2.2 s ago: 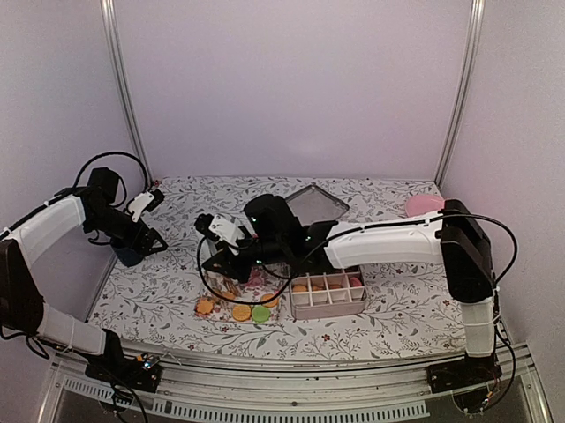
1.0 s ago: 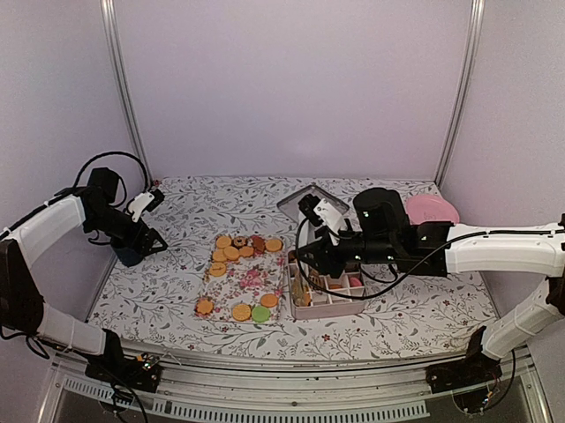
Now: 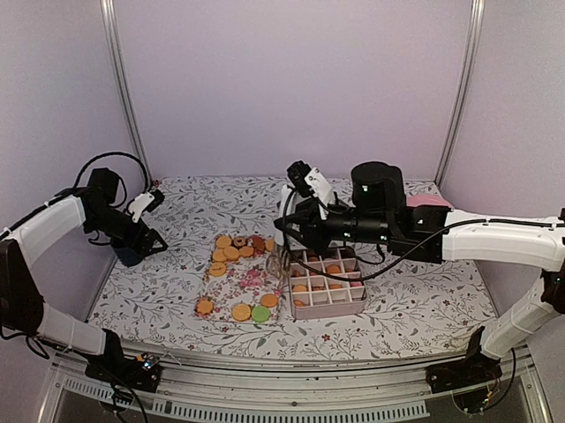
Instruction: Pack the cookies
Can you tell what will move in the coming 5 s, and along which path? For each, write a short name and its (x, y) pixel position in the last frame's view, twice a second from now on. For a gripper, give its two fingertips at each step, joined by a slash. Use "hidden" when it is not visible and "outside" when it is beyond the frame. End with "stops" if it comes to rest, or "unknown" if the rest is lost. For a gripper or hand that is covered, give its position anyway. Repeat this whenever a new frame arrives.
white-handled metal tongs: (282, 233) (239, 253) (199, 273) (200, 271) (202, 266) (229, 247) (297, 241) (316, 260) (316, 261) (302, 243) (275, 252)
round orange cookie: (205, 306) (205, 306) (205, 306) (210, 299) (216, 294) (239, 277) (300, 280) (321, 298) (319, 301) stops
robot's right gripper: (274, 225)/(280, 218) (193, 254)/(198, 244) (190, 267)/(196, 255) (190, 274)/(196, 261) (192, 266)/(195, 259) (222, 240)/(226, 233) (294, 238)/(299, 231) (310, 253)/(314, 246) (306, 256)/(313, 246) (292, 235)/(299, 226) (240, 249)/(246, 240)

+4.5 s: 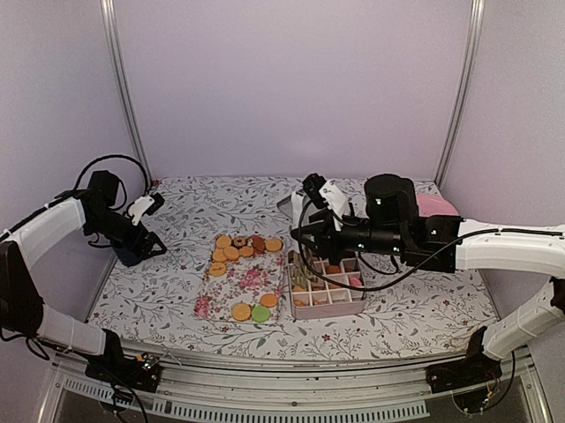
white-handled metal tongs: (300, 241) (273, 252) (249, 263) (257, 262) (265, 262) (267, 263) (266, 264) (262, 267) (260, 274) stops
round orange cookie: (269, 300) (269, 300) (269, 300) (269, 300) (272, 299) (285, 339) (293, 368) stops
robot's right gripper: (292, 235)/(299, 226) (240, 249)/(246, 240) (240, 256)/(248, 245) (245, 258)/(253, 247) (257, 260)/(264, 249) (258, 258)/(263, 251) (261, 256)/(264, 252) (256, 264)/(261, 256) (251, 275)/(258, 264) stops

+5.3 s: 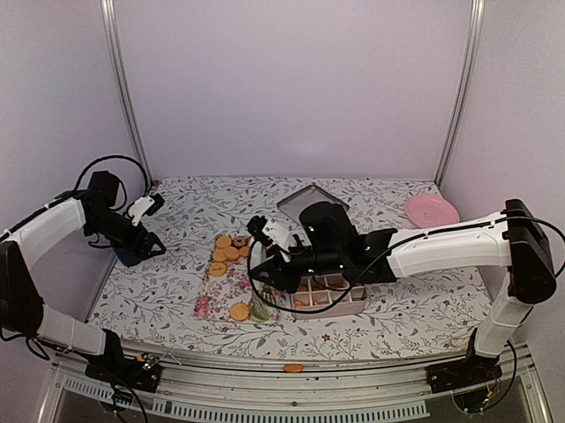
white-handled metal tongs: (260, 278) (267, 267) (266, 259) (262, 269) (262, 271) (275, 251) (305, 241) (332, 249) (346, 256) stops
round green cookie: (260, 314) (262, 305) (262, 305) (262, 305) (262, 305) (271, 285) (298, 273) (323, 280) (336, 287) stops
robot's right gripper: (249, 276)/(255, 264) (261, 260)/(268, 251) (257, 256)/(264, 246) (254, 265)/(261, 254) (255, 266)/(261, 258) (257, 256)/(263, 248) (300, 230)/(307, 222) (333, 241)/(340, 234) (337, 247)/(345, 240) (335, 247)/(346, 237) (334, 241)/(344, 232)

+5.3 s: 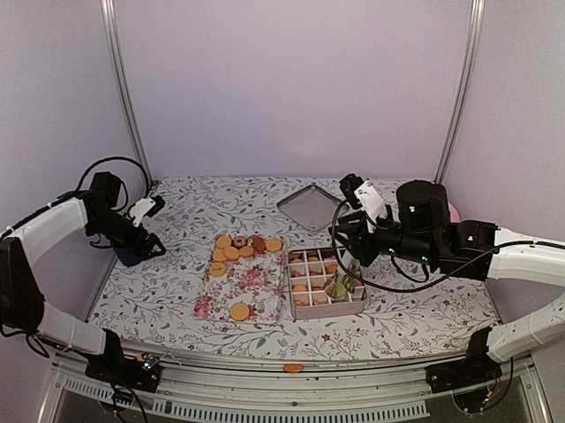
white-handled metal tongs: (350, 252) (348, 245) (347, 241) (348, 249) (349, 253) (345, 254) (332, 261) (300, 297) stops
robot's left gripper: (148, 237)/(165, 252) (149, 237)/(165, 252) (156, 239)/(171, 253) (156, 239)/(171, 253) (156, 239)/(171, 253) (156, 239)/(171, 253) (162, 238)/(177, 252) stops
robot's right gripper: (330, 230)/(339, 222) (321, 225)/(328, 218) (321, 214)/(328, 207) (326, 231)/(333, 224) (325, 231)/(332, 222) (325, 228)/(334, 218) (311, 216)/(322, 203) (318, 221)/(330, 206) (301, 280)/(311, 257) (291, 311)/(295, 290) (294, 303)/(296, 292)

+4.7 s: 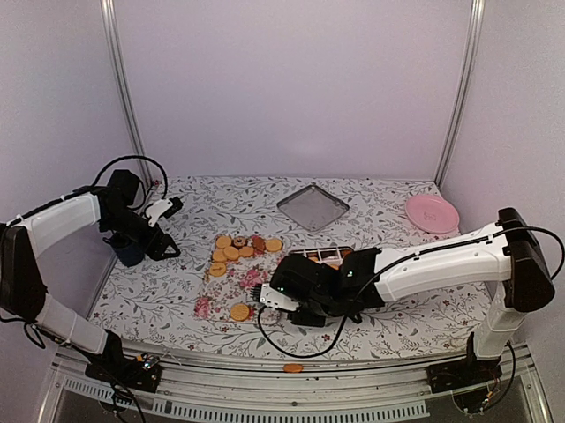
white-handled metal tongs: (300, 297) (302, 296) (307, 291) (306, 282) (303, 272) (306, 264) (289, 206) (264, 187) (245, 178) stops
round green cookie: hidden hidden (344, 296) hidden hidden hidden (333, 307) stops
robot's left gripper: (165, 239)/(179, 254) (164, 239)/(178, 254) (164, 239)/(178, 254) (164, 239)/(178, 254) (164, 239)/(178, 254) (164, 239)/(178, 254) (177, 218)/(190, 233) (227, 219)/(223, 231) (232, 225)/(229, 229) (230, 220)/(227, 232) (233, 228)/(227, 236)
robot's right gripper: (293, 310)/(296, 291) (295, 300)/(296, 294) (300, 291)/(301, 289) (304, 275)/(305, 274) (307, 265)/(307, 265) (314, 261)/(315, 260) (303, 199)/(303, 199) (259, 178)/(259, 178) (247, 170)/(247, 169) stops

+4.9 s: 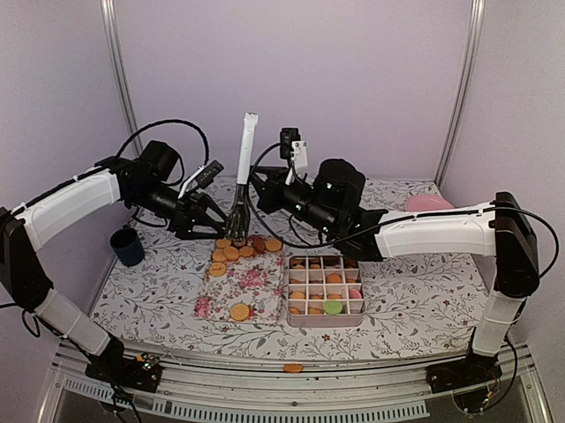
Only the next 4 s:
white-handled metal tongs: (244, 179) (241, 182) (243, 182) (237, 180) (234, 182) (236, 186) (240, 195) (246, 208) (252, 219)
robot's left gripper: (231, 225)/(225, 235) (233, 230)/(229, 237) (230, 230)/(225, 240) (233, 233)/(228, 240) (232, 235)/(232, 235) (229, 239)/(229, 239) (227, 247)/(227, 247) (227, 257)/(227, 257) (226, 266)/(226, 266)
robot's right gripper: (249, 169)/(249, 169) (245, 171)/(246, 171) (250, 174)/(250, 174) (240, 171)/(241, 170) (236, 174)/(236, 174) (247, 175)/(247, 175) (244, 191)/(267, 176) (257, 195)/(262, 175) (253, 210)/(256, 194)

